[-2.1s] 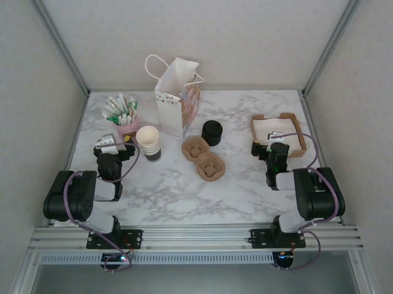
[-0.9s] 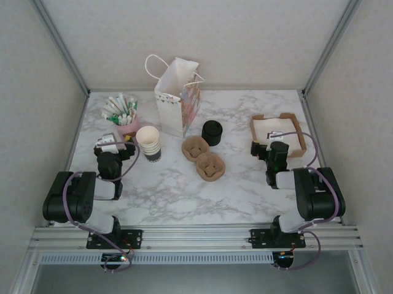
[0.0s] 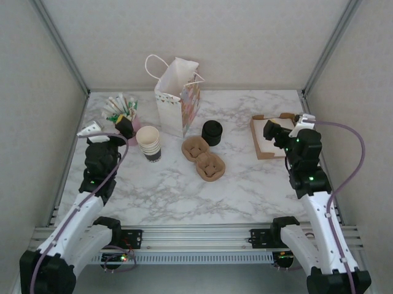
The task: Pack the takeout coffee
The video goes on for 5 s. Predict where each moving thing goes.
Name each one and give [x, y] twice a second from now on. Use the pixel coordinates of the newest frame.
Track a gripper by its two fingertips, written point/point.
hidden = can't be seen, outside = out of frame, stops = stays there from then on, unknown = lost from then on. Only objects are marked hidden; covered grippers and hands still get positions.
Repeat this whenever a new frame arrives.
robot's left gripper: [101, 125]/[121, 116] [99, 134]/[115, 119] [115, 127]/[133, 118] [130, 134]/[141, 131] [135, 137]/[140, 135] [136, 136]/[137, 136] [135, 134]/[136, 134] [134, 133]/[135, 133] [132, 135]/[132, 135] stops
robot's right gripper: [272, 121]/[295, 128] [262, 141]/[283, 148] [252, 142]/[269, 151] [240, 146]/[255, 153] [239, 147]/[254, 153] [239, 147]/[254, 153] [238, 147]/[254, 153] [217, 149]/[231, 153] [183, 143]/[194, 146] [166, 139]/[173, 142] [157, 139]/[164, 143]

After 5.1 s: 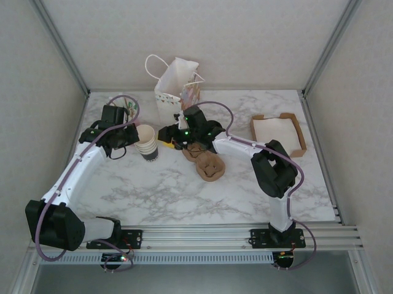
white paper cup: [146, 139] [145, 139] [144, 138] [144, 138] [144, 138] [142, 129] [152, 129] [178, 159] [187, 175] stops
robot's left gripper: [132, 135]/[133, 135] [132, 135]/[132, 135] [131, 135]/[132, 135] [131, 136]/[131, 136] [130, 135]/[131, 135] [125, 125]/[125, 125] [135, 123]/[136, 122] [165, 153]/[166, 153] [176, 169]/[177, 169] stops
robot's right gripper: [157, 139]/[163, 143] [154, 137]/[160, 141] [154, 137]/[159, 142] [154, 138]/[160, 143] [154, 139]/[160, 144] [157, 137]/[168, 143] [180, 132]/[200, 136] [224, 140]/[245, 147] [224, 143]/[245, 149] stops

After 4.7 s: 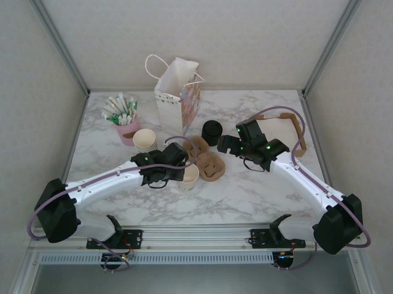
robot's left gripper: [177, 169]/[178, 169] [172, 169]/[181, 169] [171, 151]/[193, 152] [169, 142]/[190, 143] [159, 146]/[178, 147] stops
robot's right gripper: [223, 144]/[244, 150] [221, 146]/[242, 151] [220, 153]/[241, 156] [212, 138]/[234, 140] [205, 124]/[225, 126] [205, 124]/[224, 126] [206, 126]/[224, 128] [205, 128]/[223, 129] stops

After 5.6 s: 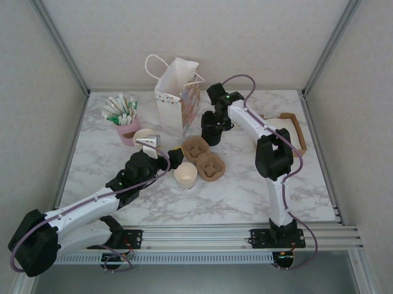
black cup lid: [212, 128] [213, 123] [208, 133] [199, 153] [193, 166] [191, 169] [189, 172] stops
robot's left gripper: [160, 145]/[179, 147] [158, 145]/[177, 147] [144, 145]/[163, 145] [142, 145]/[160, 145] [130, 144]/[146, 141] [124, 145]/[141, 142] stops
robot's right gripper: [207, 127]/[221, 128] [208, 125]/[223, 126] [202, 131]/[217, 130] [193, 154]/[208, 149] [186, 172]/[200, 165] [181, 173]/[195, 166] stops

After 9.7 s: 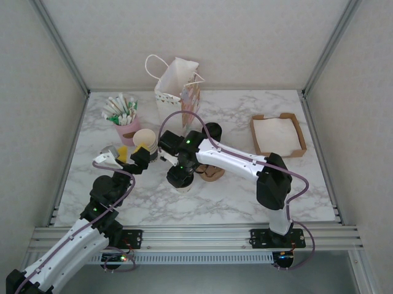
white paper cup: [182, 179] [184, 181] [185, 178] [185, 178] [185, 178] [185, 178] [182, 176] [178, 174] [175, 172] stops
black cup lid: [182, 177] [184, 179] [185, 175] [185, 175] [185, 175] [185, 175] [181, 173] [177, 170] [174, 168] stops
robot's left gripper: [125, 146]/[142, 143] [126, 147]/[143, 143] [131, 146]/[147, 144] [162, 157]/[165, 156] [173, 174]/[174, 173] [172, 176]/[173, 176] [171, 177]/[171, 177] [160, 173]/[160, 173] [158, 171]/[158, 171] [155, 166]/[156, 166] [158, 166]/[158, 166]
robot's right gripper: [177, 182]/[188, 170] [174, 186]/[189, 171] [178, 177]/[196, 164] [200, 170]/[203, 170] [198, 172]/[198, 172] [196, 172]/[196, 172] [194, 172]/[194, 172] [191, 169]/[191, 169] [182, 162]/[182, 162] [182, 157]/[182, 157] [188, 168]/[188, 168]

